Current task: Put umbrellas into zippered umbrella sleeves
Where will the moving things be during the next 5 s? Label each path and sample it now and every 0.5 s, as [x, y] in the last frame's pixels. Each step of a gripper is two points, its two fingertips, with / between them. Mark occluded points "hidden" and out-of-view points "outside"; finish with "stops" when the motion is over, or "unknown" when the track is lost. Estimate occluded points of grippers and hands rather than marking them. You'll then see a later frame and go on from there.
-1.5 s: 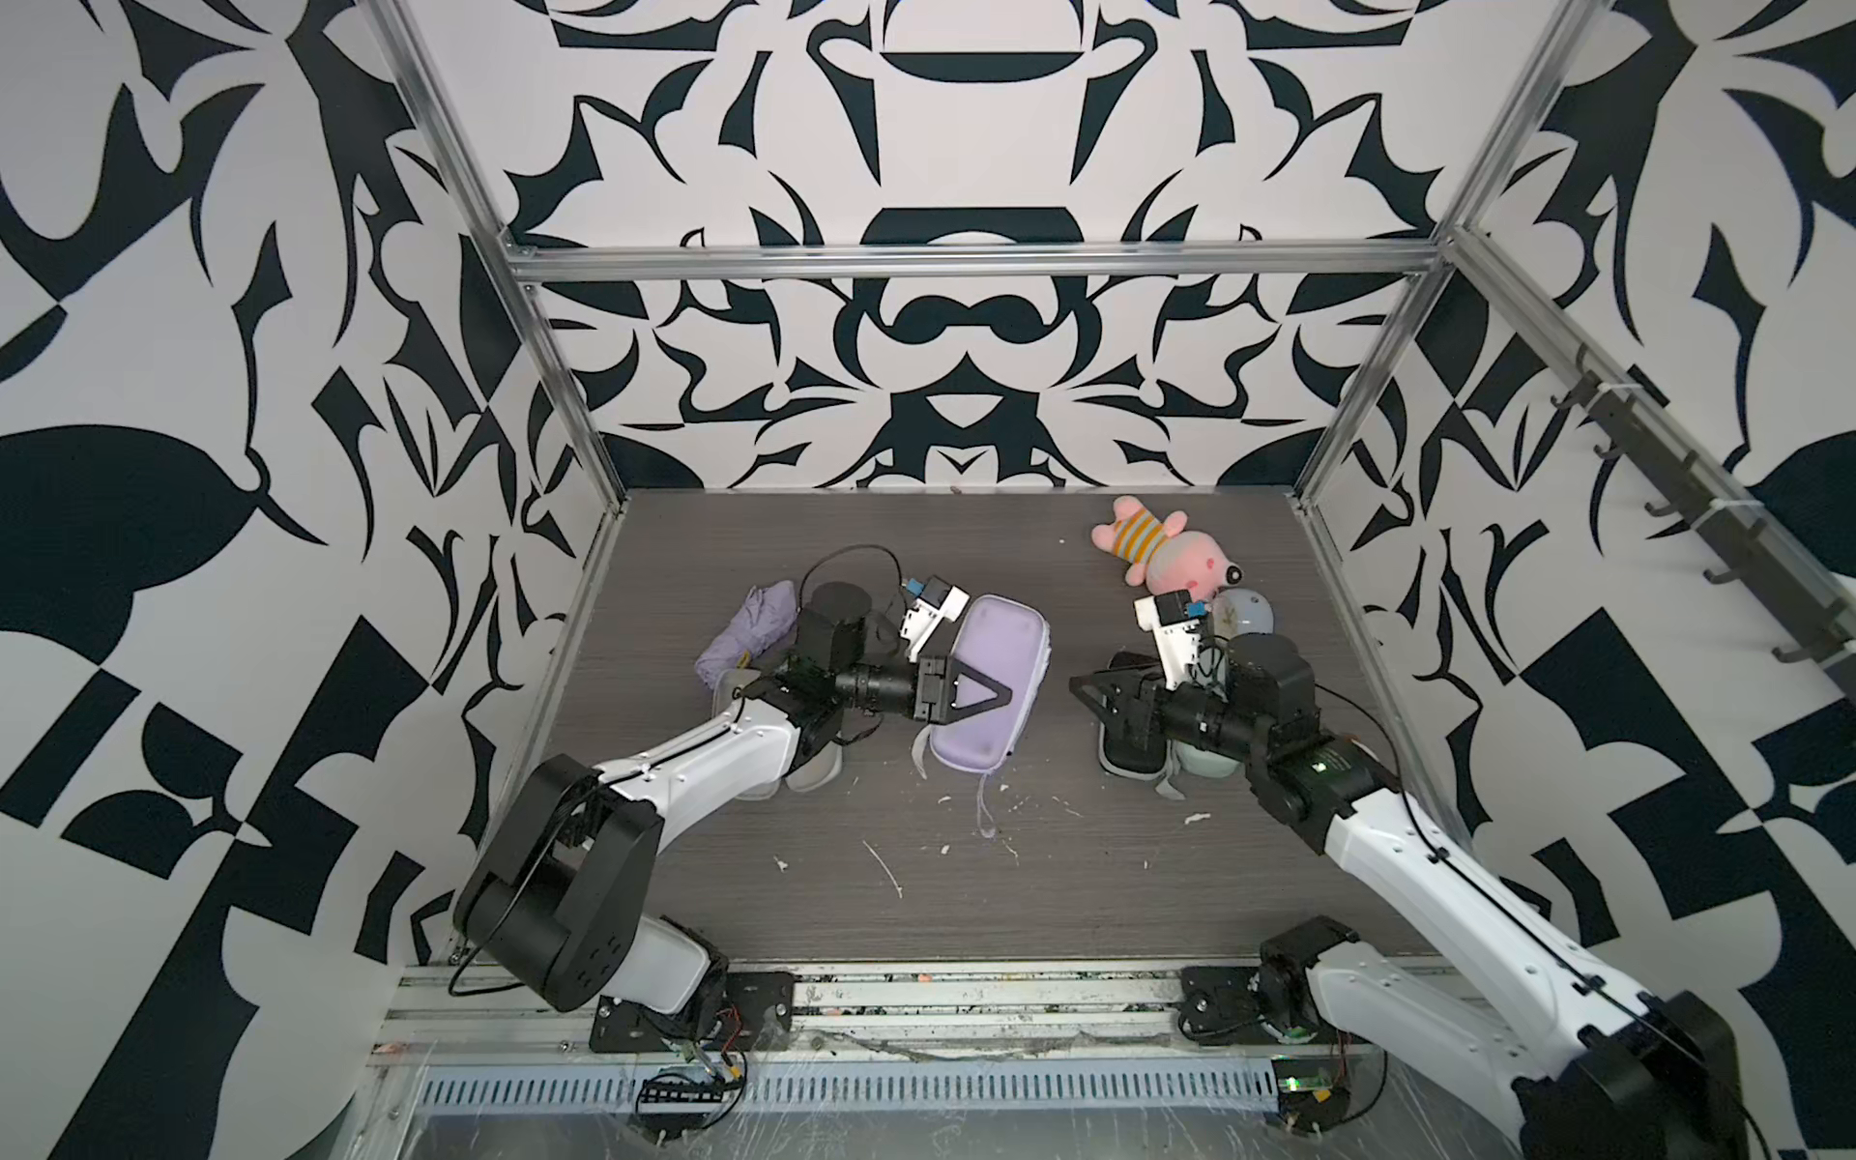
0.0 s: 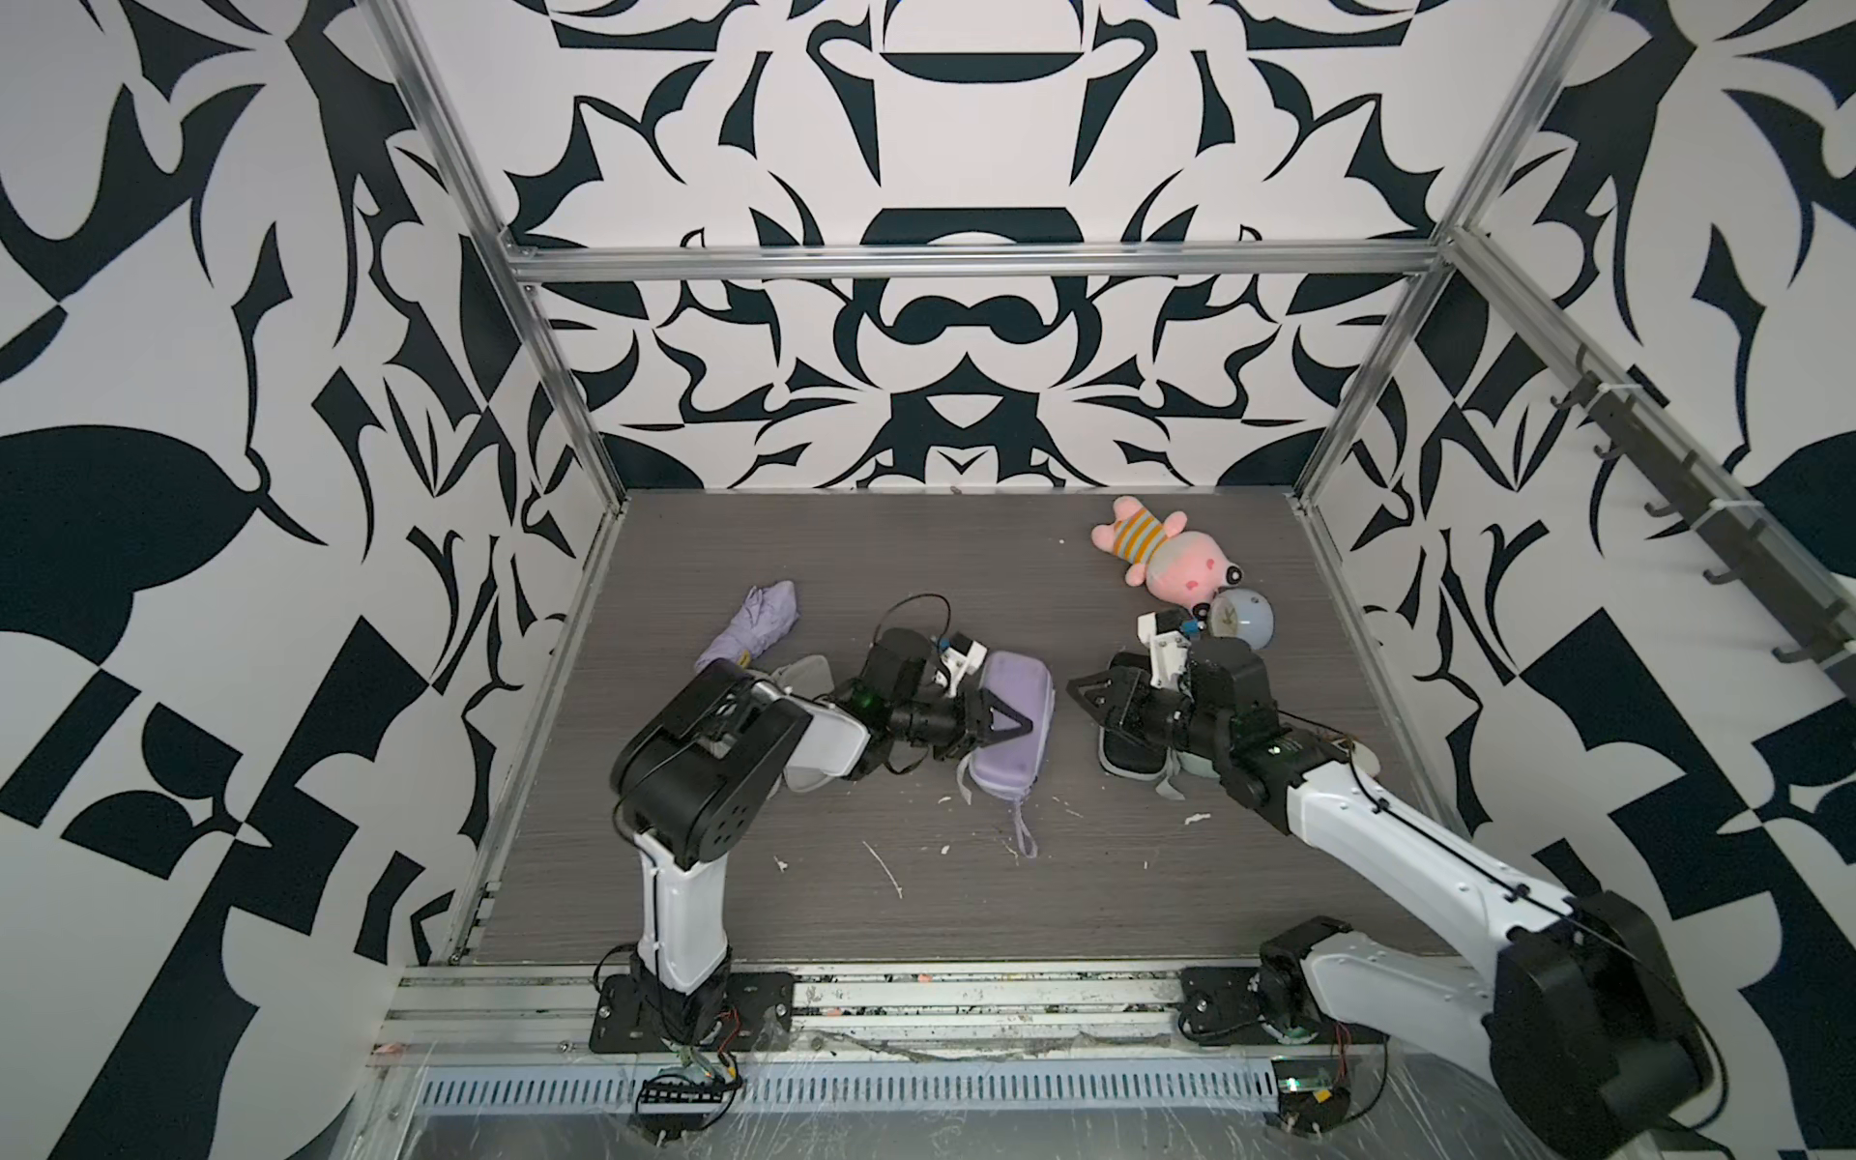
lavender zippered umbrella sleeve: [1009, 725] [1002, 735] [995, 745] [968, 737] [956, 738] [958, 740] [959, 742] [958, 741] [954, 731] [962, 730] [972, 735]
robot's left gripper: [1017, 733]/[1029, 725] [996, 761]/[1025, 744] [996, 764]/[1015, 752] [953, 747]/[990, 724] [925, 744]/[961, 725] [933, 746]/[962, 729] [937, 747]/[962, 731] [940, 746]/[961, 732] [943, 744]/[969, 724] stops
robot's right gripper: [1069, 690]/[1081, 698] [1052, 727]/[1067, 738] [1025, 718]/[1038, 731] [1019, 714]/[1030, 727] [1011, 709]/[1025, 722] [981, 706]/[997, 719] [986, 714]/[1007, 728] [970, 708]/[989, 722] [959, 704]/[964, 710] [966, 697]/[976, 716] [993, 731]/[1018, 753]

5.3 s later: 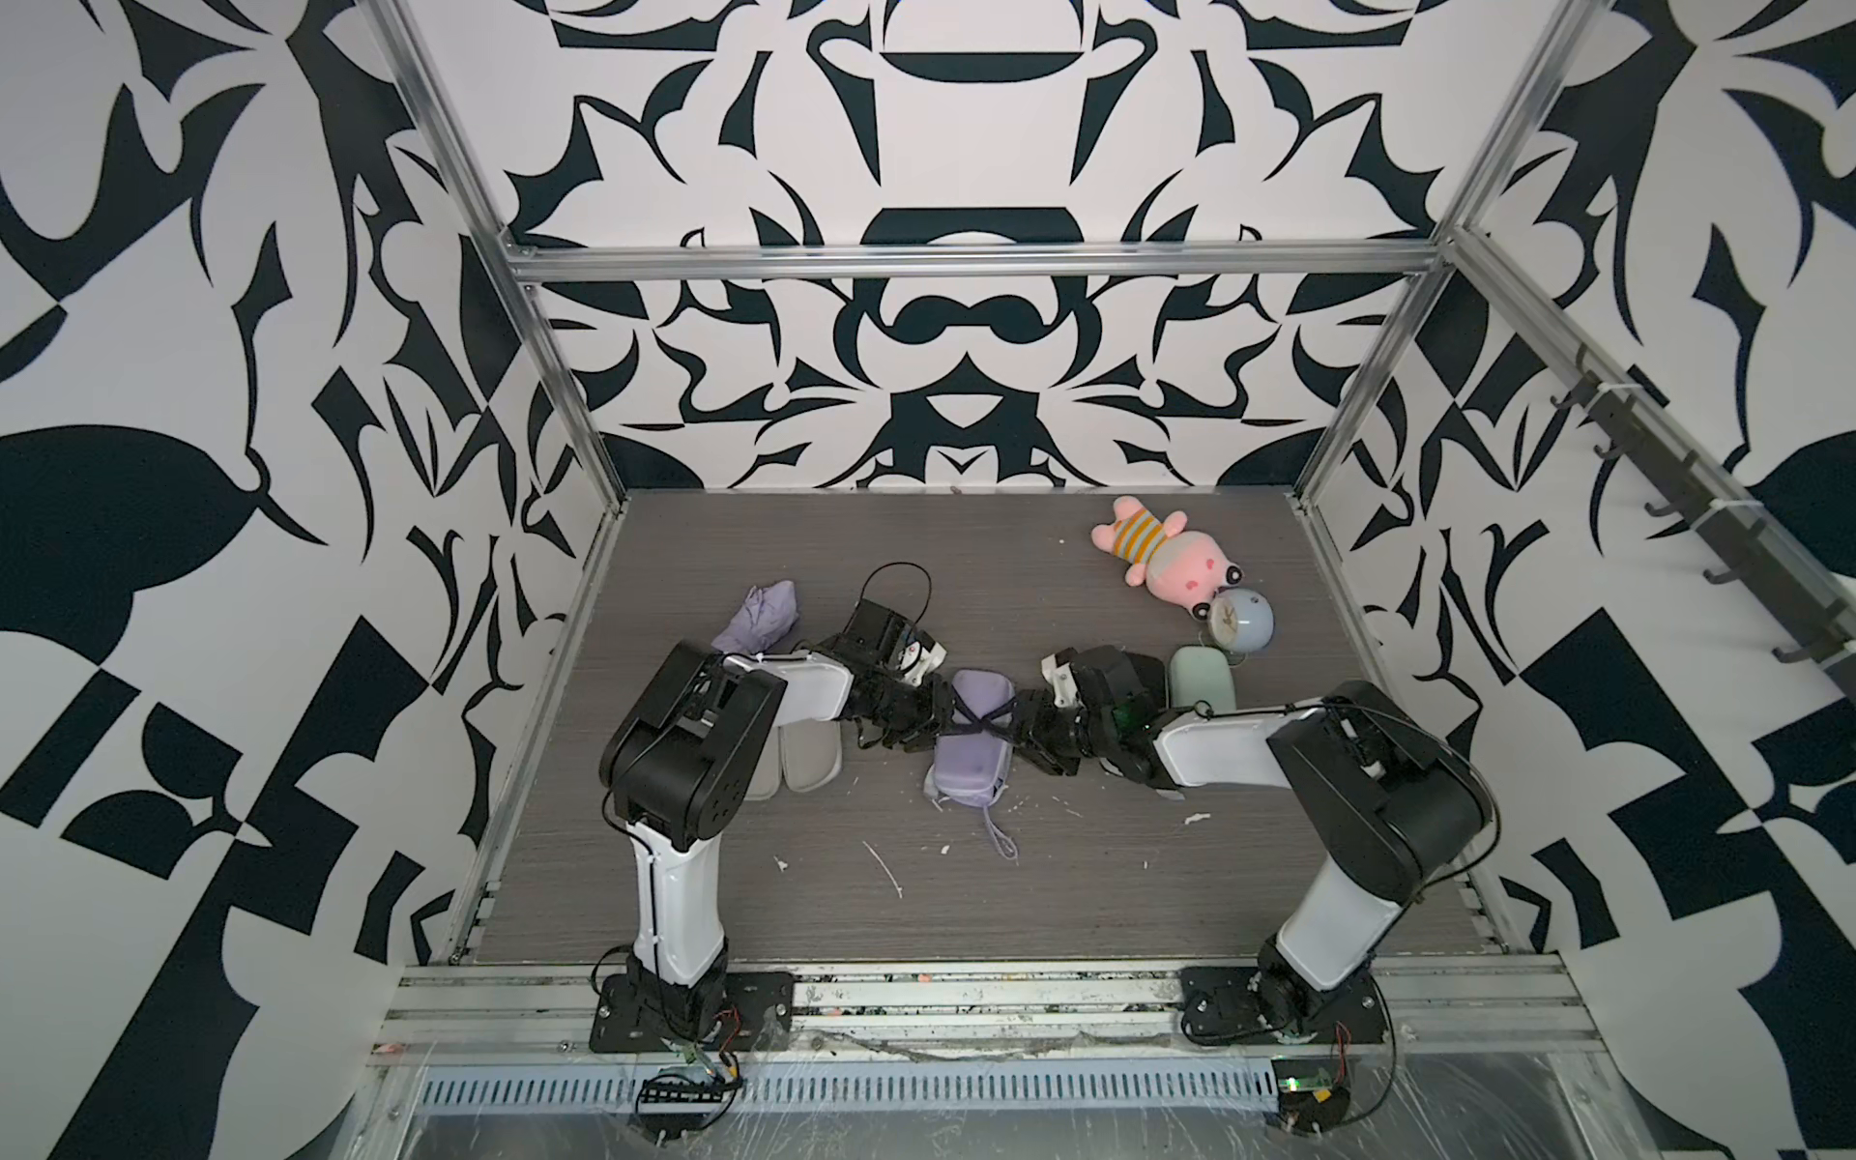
lavender zippered umbrella sleeve: [974, 737] [968, 722] [962, 708] [955, 686] [946, 688] stops
robot's left gripper: [963, 745]/[982, 734] [942, 741]/[971, 715] [948, 696]/[968, 669] [974, 665]/[980, 655] [962, 649]/[974, 654] [961, 681]/[972, 692] [966, 684]/[977, 693] [968, 688]/[979, 696] [960, 681]/[972, 682] [942, 651]/[954, 645] [953, 660]/[962, 655]
robot's right gripper: [980, 724]/[1000, 744] [984, 729]/[988, 734] [983, 708]/[986, 711] [983, 682]/[986, 689] [1033, 678]/[1055, 659] [1017, 681]/[1035, 656] [999, 678]/[1015, 655] [1001, 667]/[1007, 657] [1005, 676]/[1005, 676] [951, 759]/[951, 758] [977, 765]/[978, 759]

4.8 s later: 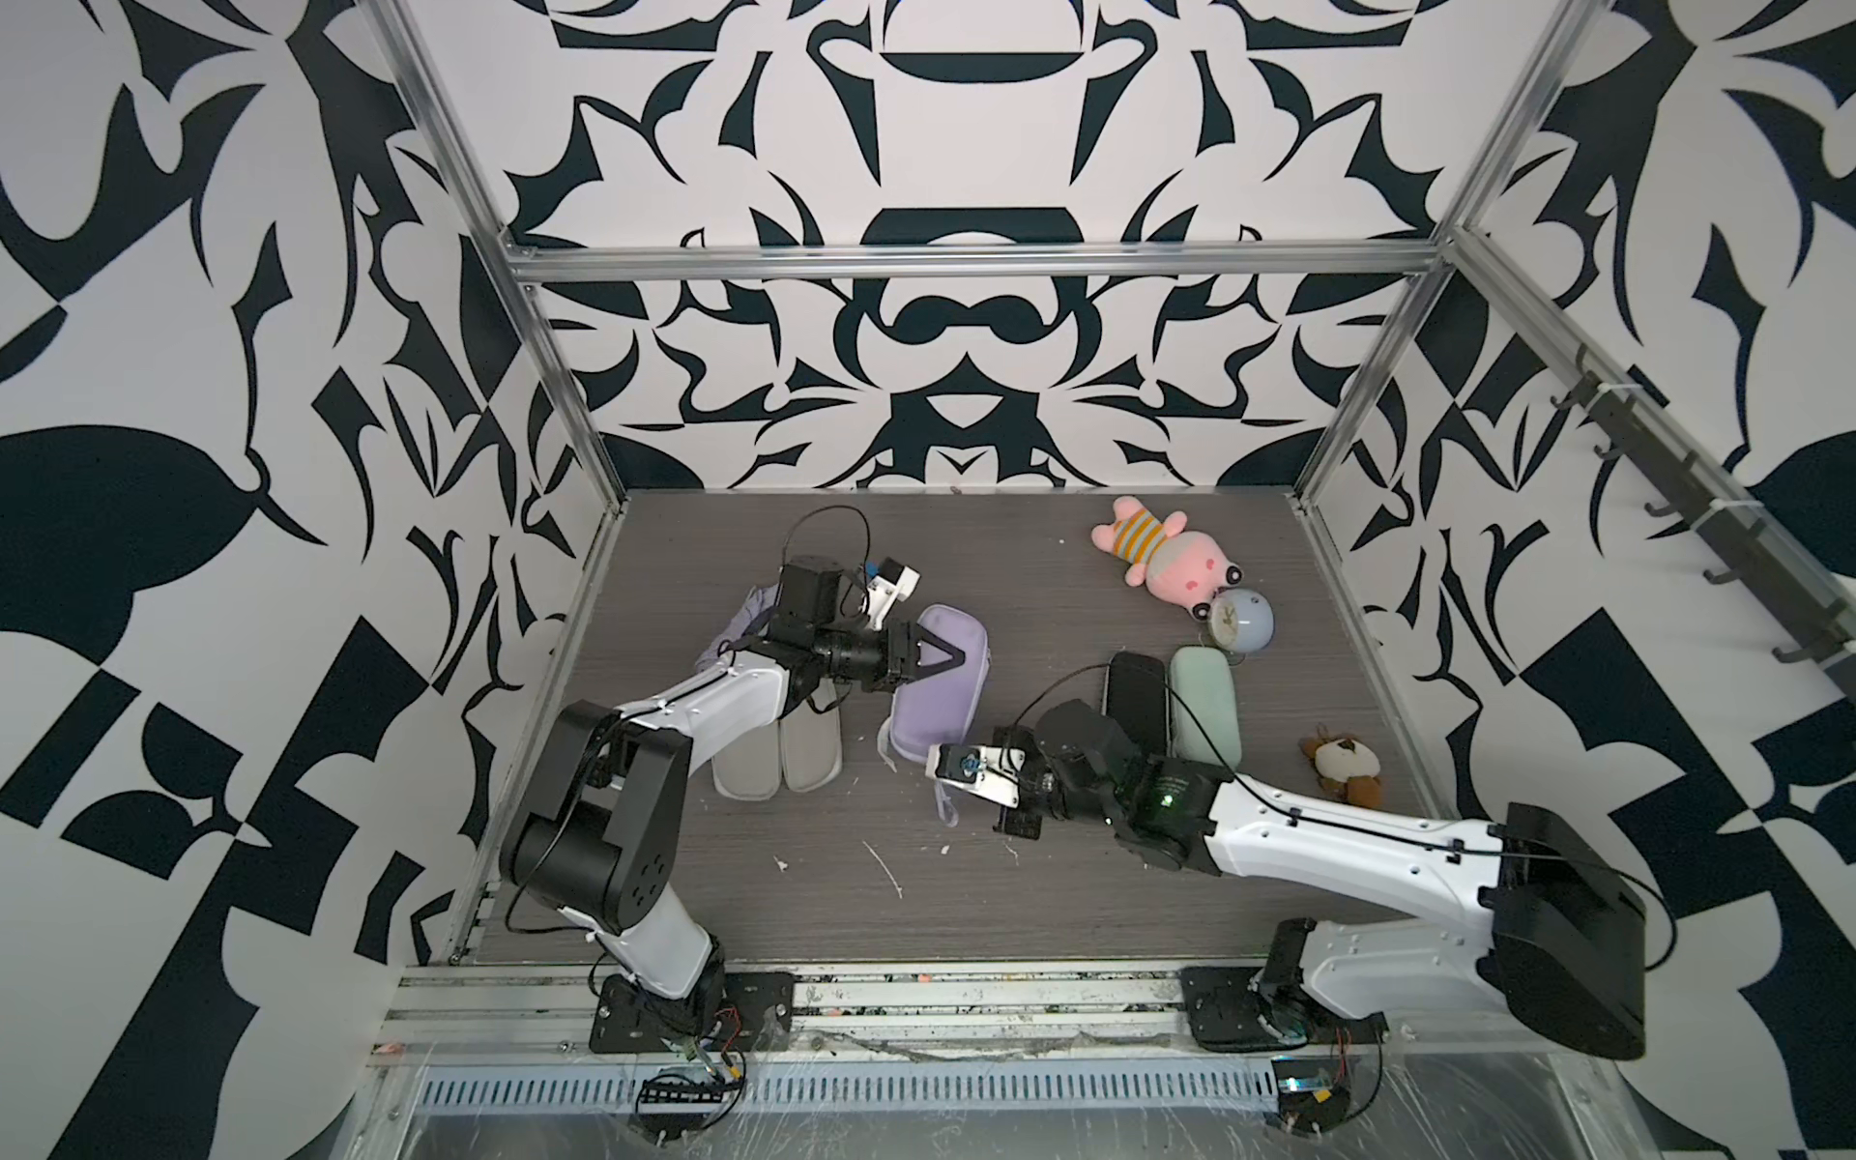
lavender zippered umbrella sleeve: [937, 684] [956, 721] [967, 752] [946, 759] [936, 763] [941, 765] [942, 747] [947, 736] [958, 741] stops
robot's left gripper: [951, 664]/[961, 658] [958, 656]/[965, 651] [969, 740]/[988, 723] [927, 746]/[958, 726] [895, 753]/[928, 731] [911, 766]/[934, 748] [933, 757]/[955, 737] [924, 739]/[950, 717] [940, 741]/[968, 727] [945, 740]/[972, 728] [945, 723]/[976, 712]
robot's right gripper: [946, 775]/[946, 774] [1022, 714]/[1043, 701] [1040, 728]/[1059, 741] [1008, 726]/[1031, 742] [969, 718]/[997, 735] [944, 728]/[965, 739] [941, 719]/[954, 729] [942, 706]/[943, 707] [974, 715]/[994, 735] [974, 738]/[993, 752] [973, 731]/[991, 746]

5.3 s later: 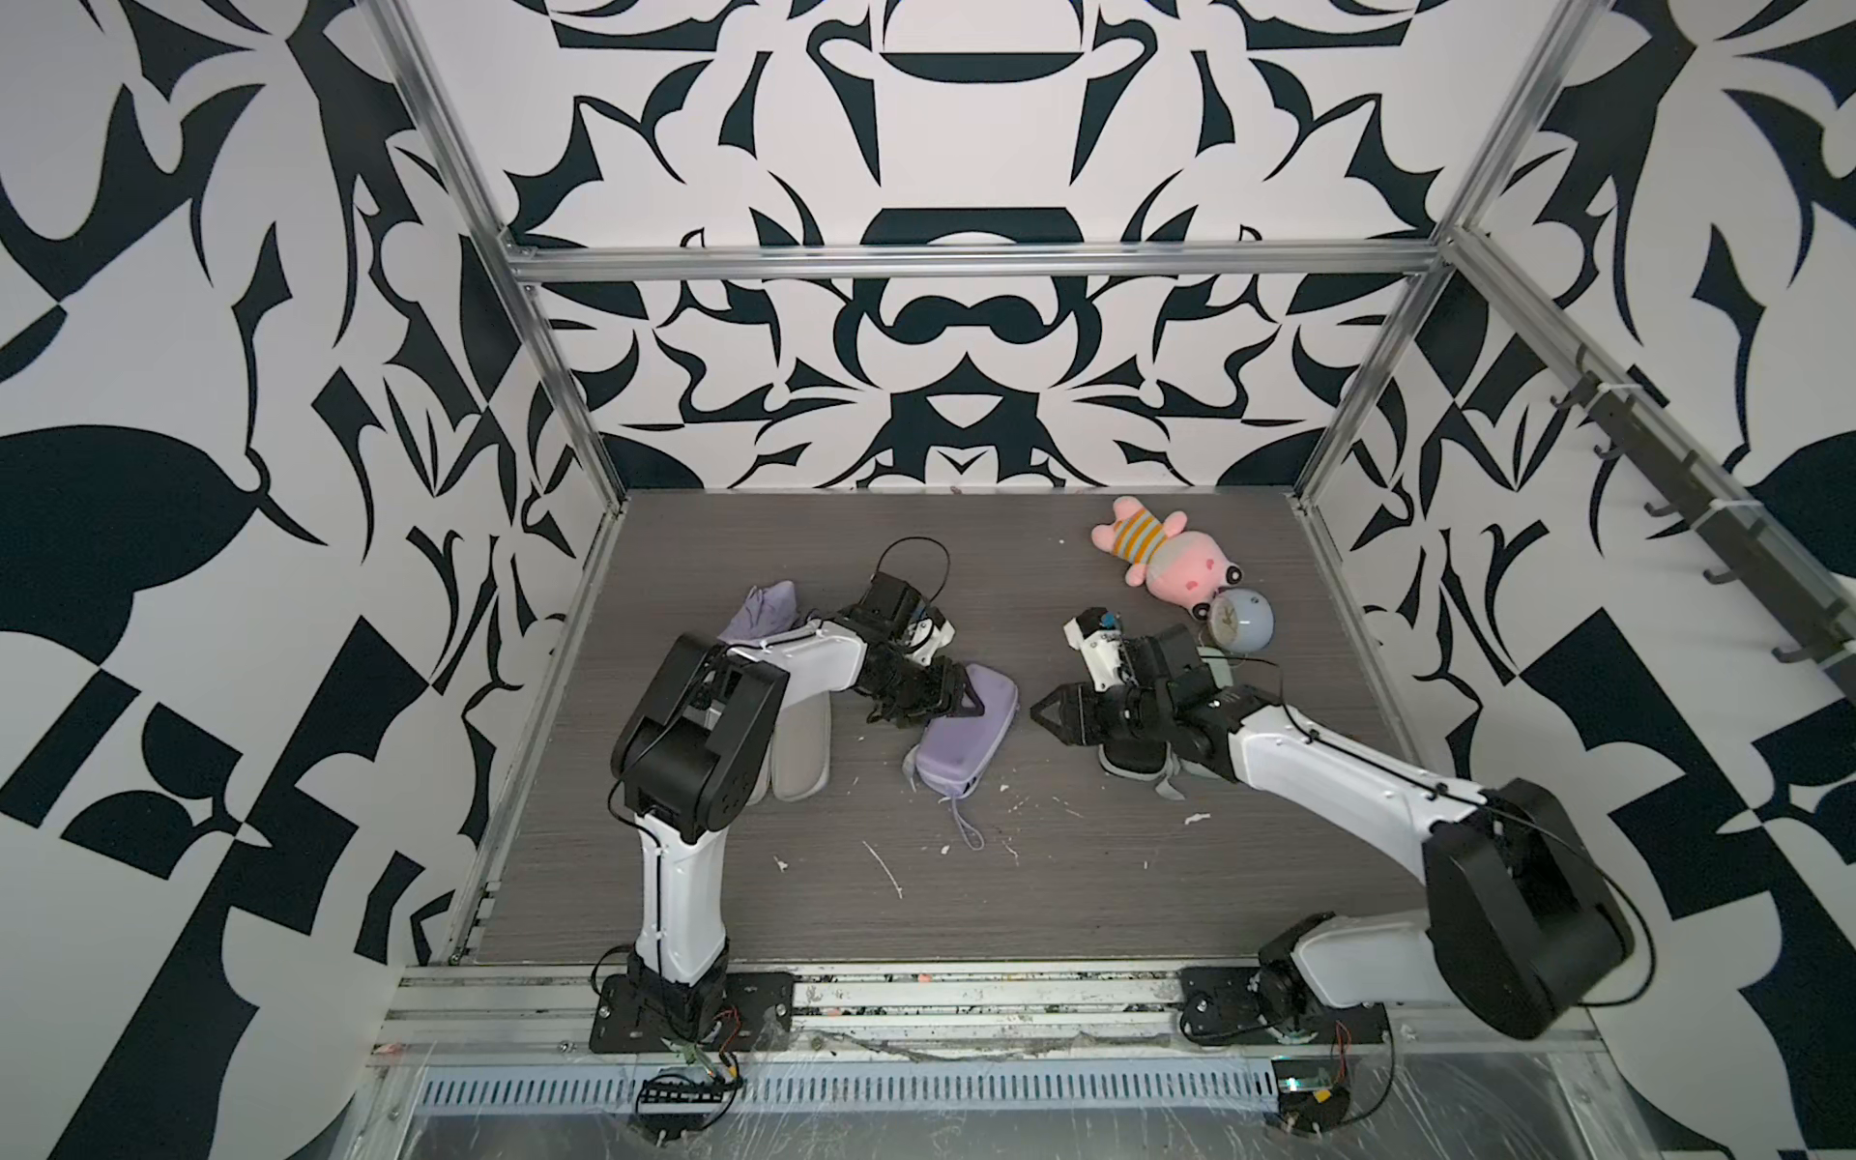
lavender zippered umbrella sleeve: [966, 731] [974, 728] [974, 725] [969, 745] [980, 757] [980, 757] [986, 760] [998, 760] [996, 755] [988, 729] [980, 703]
robot's left gripper: [949, 722]/[982, 715] [957, 717]/[991, 715] [964, 710]/[993, 714] [964, 728]/[991, 736] [974, 740]/[999, 750] [978, 741]/[1000, 749] [977, 748]/[1000, 751] [987, 748]/[1010, 749] [991, 751]/[1009, 745] [991, 742]/[1008, 734] [930, 671]/[962, 641]
robot's right gripper: [1031, 715]/[1054, 712] [1036, 730]/[1054, 714] [1016, 733]/[1034, 717] [995, 782]/[1016, 765] [1029, 770]/[1051, 754] [1026, 756]/[1031, 751] [1009, 788]/[1009, 788] [1018, 804]/[1022, 800] [1041, 779]/[1073, 795] [1011, 751]/[1019, 759] [1005, 717]/[1007, 718]

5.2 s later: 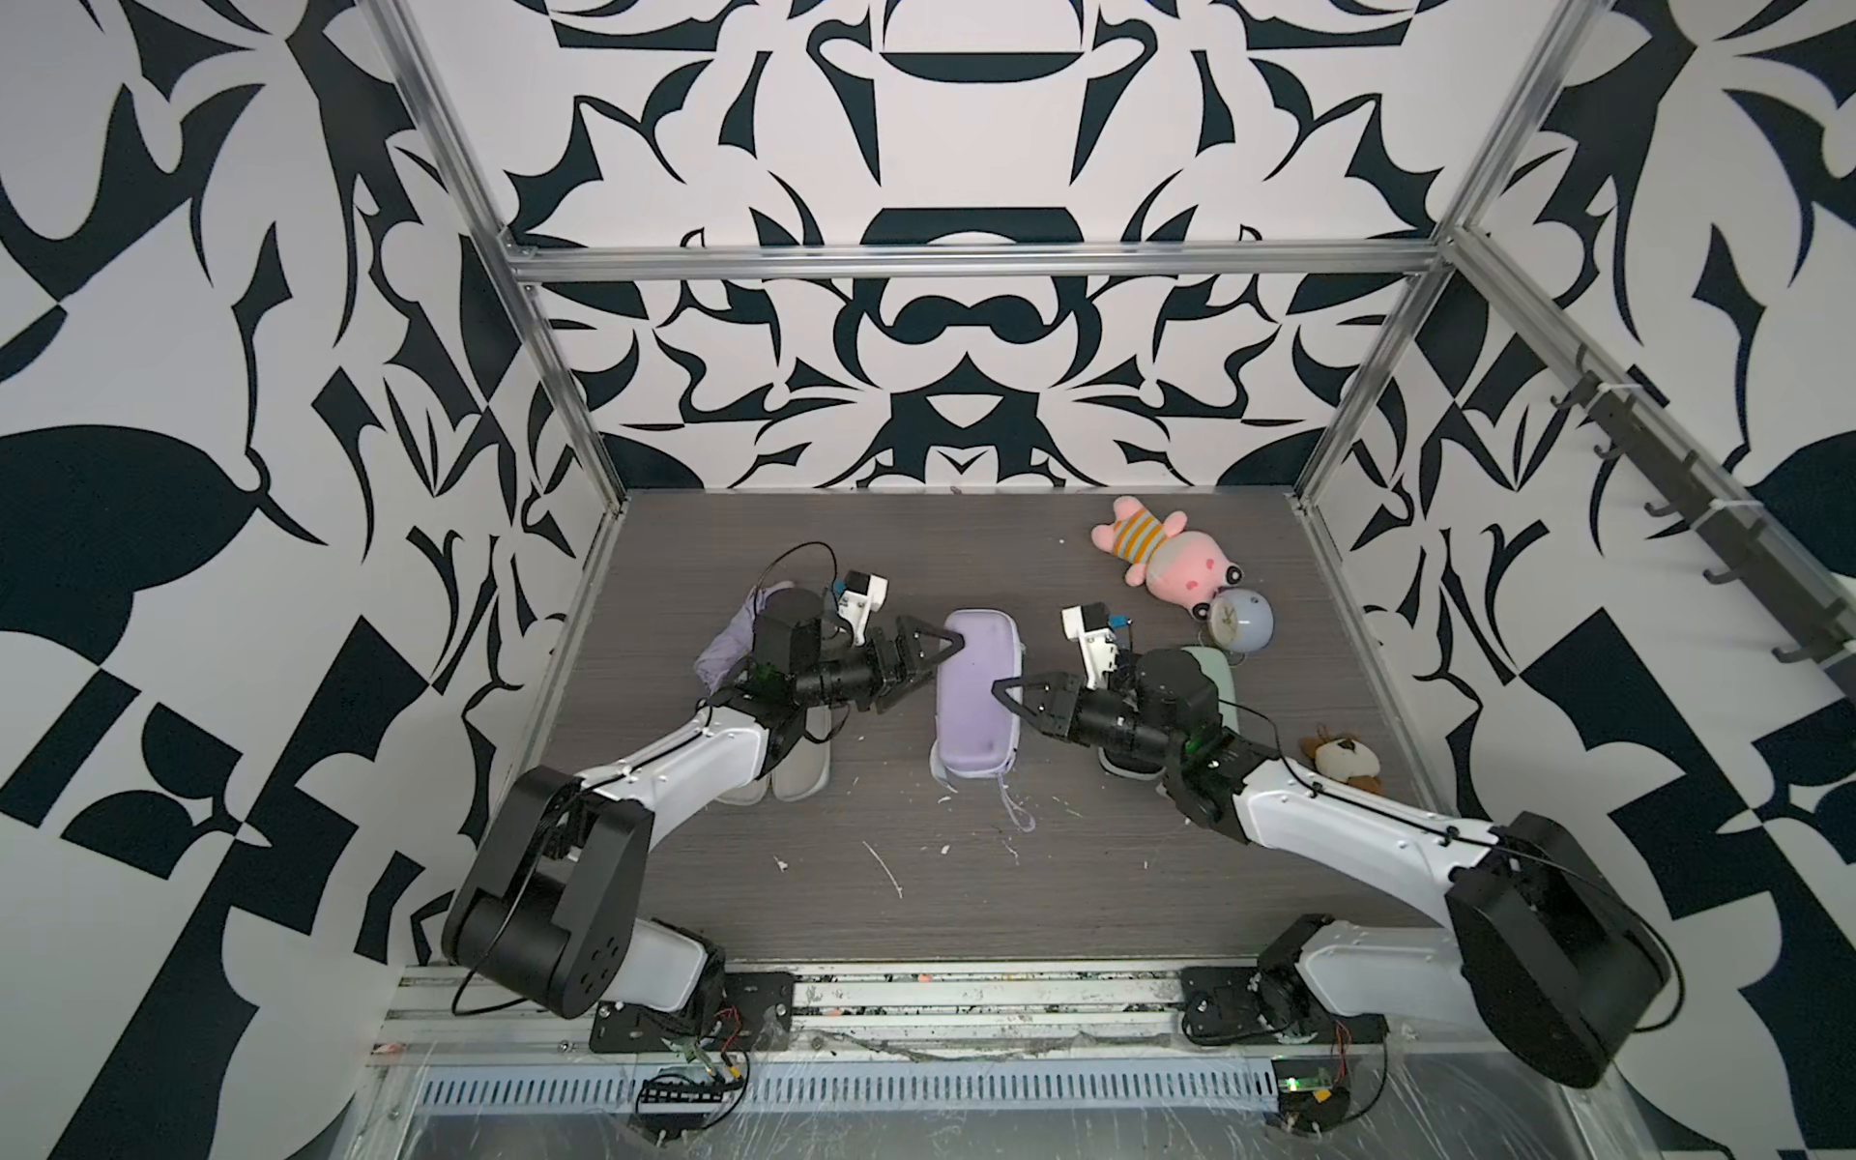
lavender zippered umbrella sleeve: [977, 693] [957, 670] [954, 664] [954, 673] [954, 681] [952, 689] [932, 713] [932, 728] [948, 733] [968, 741] [989, 750]
robot's left gripper: [935, 673]/[964, 644] [975, 640]/[985, 631] [981, 634]/[989, 632] [987, 654]/[995, 654] [986, 654]/[995, 654] [986, 658]/[994, 658] [960, 693]/[968, 688] [958, 695]/[967, 689] [981, 704]/[988, 695] [981, 708]/[992, 699] [985, 680]/[996, 674]
robot's right gripper: [998, 690]/[999, 691] [977, 671]/[978, 672] [1021, 677]/[1036, 664] [999, 672]/[1015, 655] [1001, 661]/[1013, 647] [1004, 652]/[1004, 652] [980, 711]/[980, 711] [976, 719]/[976, 719] [993, 731]/[993, 730] [1003, 755]/[1003, 755] [1052, 704]/[1078, 699]

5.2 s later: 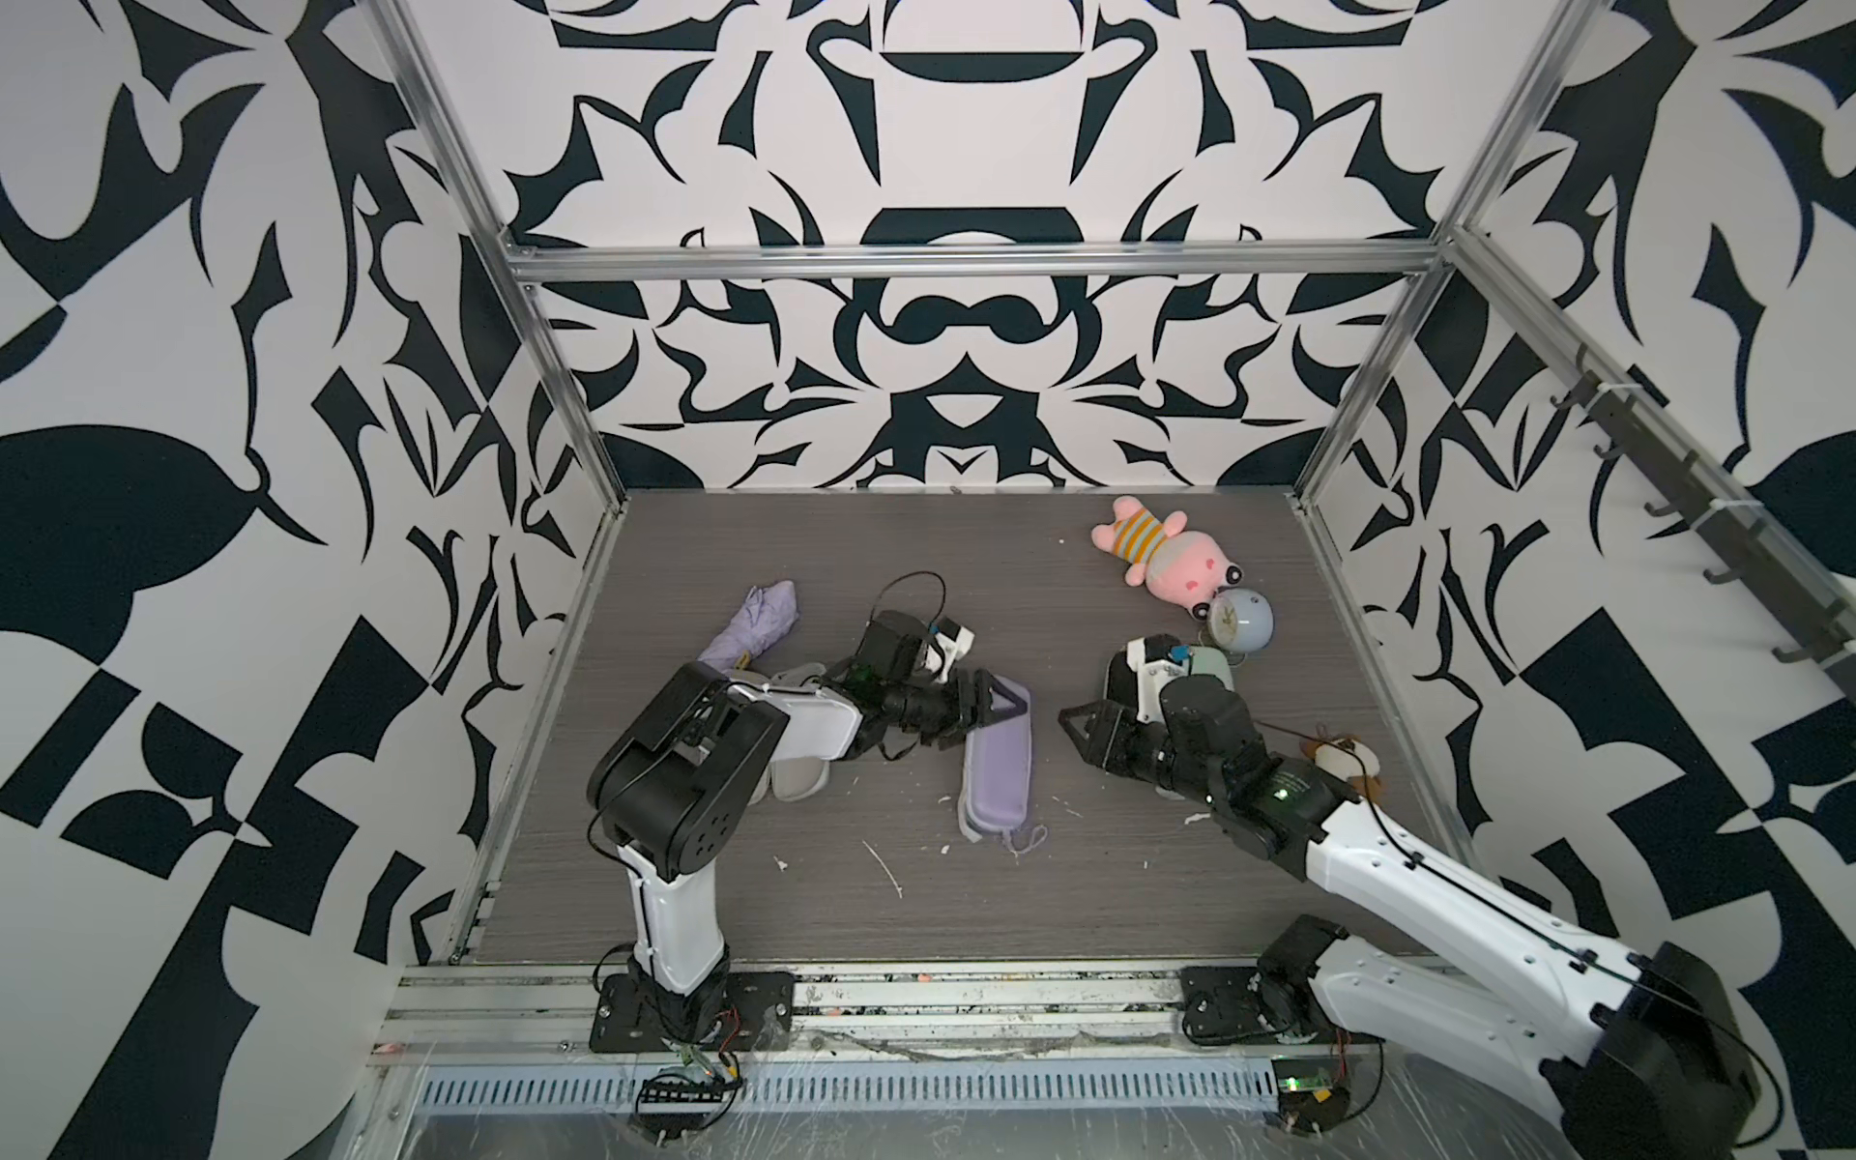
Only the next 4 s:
lavender zippered umbrella sleeve: [998, 754] [1009, 818] [1015, 821] [1016, 815] [1018, 810] [1018, 800] [983, 788] [985, 791] [998, 796]
robot's left gripper: [993, 724]/[1023, 706] [945, 755]/[979, 738] [981, 807]/[996, 799] [976, 802]/[1000, 787] [979, 804]/[998, 792] [993, 798]/[1011, 786] [985, 753]/[1011, 737] [986, 738]/[1010, 723] [979, 759]/[1007, 743]
robot's right gripper: [1060, 721]/[1081, 728] [1026, 750]/[1053, 764] [1014, 792]/[1039, 802] [1039, 771]/[1069, 780] [1027, 793]/[1050, 800] [1003, 785]/[1038, 799] [970, 774]/[989, 789] [979, 761]/[980, 764] [979, 763]/[1004, 790]

